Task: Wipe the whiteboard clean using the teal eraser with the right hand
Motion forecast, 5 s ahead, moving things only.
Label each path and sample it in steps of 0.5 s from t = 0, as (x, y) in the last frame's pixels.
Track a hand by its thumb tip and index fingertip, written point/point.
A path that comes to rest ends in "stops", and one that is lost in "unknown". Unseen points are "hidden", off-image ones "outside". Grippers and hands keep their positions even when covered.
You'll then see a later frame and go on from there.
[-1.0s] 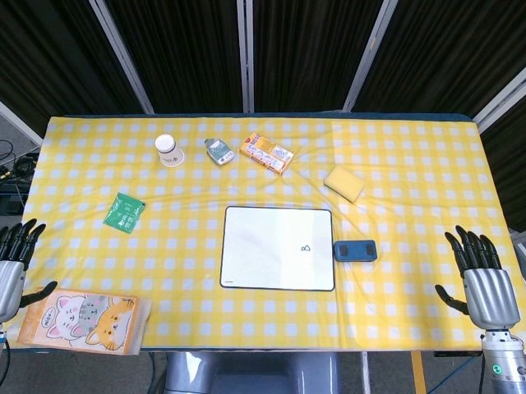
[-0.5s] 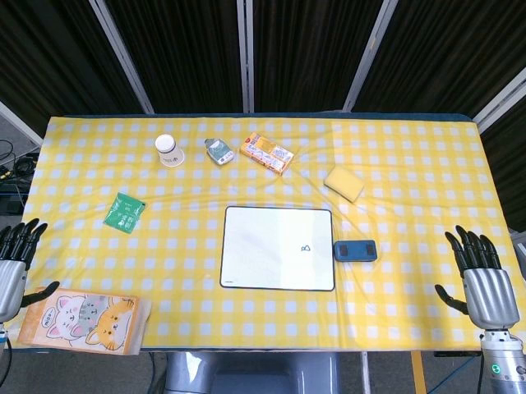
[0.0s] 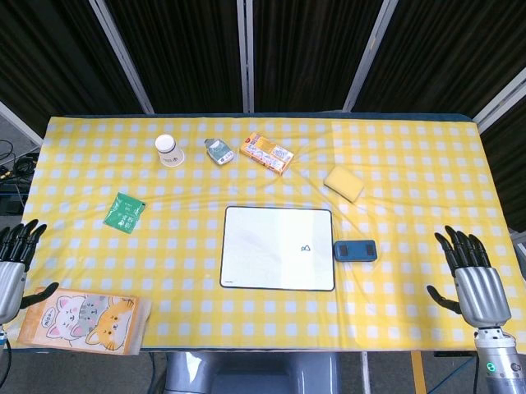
teal eraser: (355, 251) (355, 251) (355, 251) (355, 251) (355, 251) (355, 251) (354, 250) (342, 243) (309, 240) (267, 245) (264, 248)
right robot hand: (428, 286)/(436, 234) (390, 280)/(385, 239) (366, 274)/(359, 236) (362, 269)/(357, 236) (359, 266)/(355, 235) (356, 263)/(353, 236) (354, 262)/(352, 237) (342, 256)/(342, 232) (309, 251)/(309, 228) (267, 256)/(265, 233) (264, 259)/(262, 237)

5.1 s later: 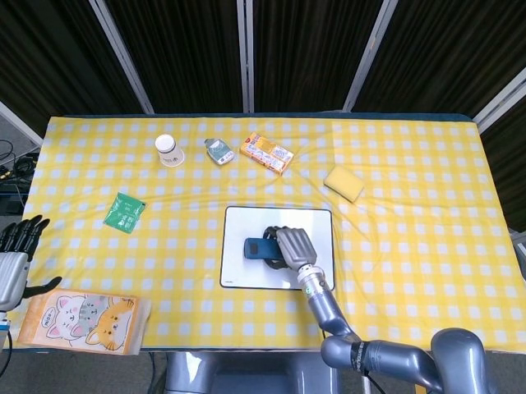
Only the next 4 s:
teal eraser: (265, 249) (289, 244) (293, 244) (270, 252) (298, 247) (323, 245) (320, 233) (335, 242) (358, 250)
right robot hand: (265, 259)/(264, 237) (289, 255)/(288, 232) (292, 255)/(292, 232) (270, 263)/(269, 240) (297, 259)/(297, 236) (323, 257)/(323, 233) (318, 245)/(320, 220) (335, 254)/(335, 230) (358, 261)/(358, 237)

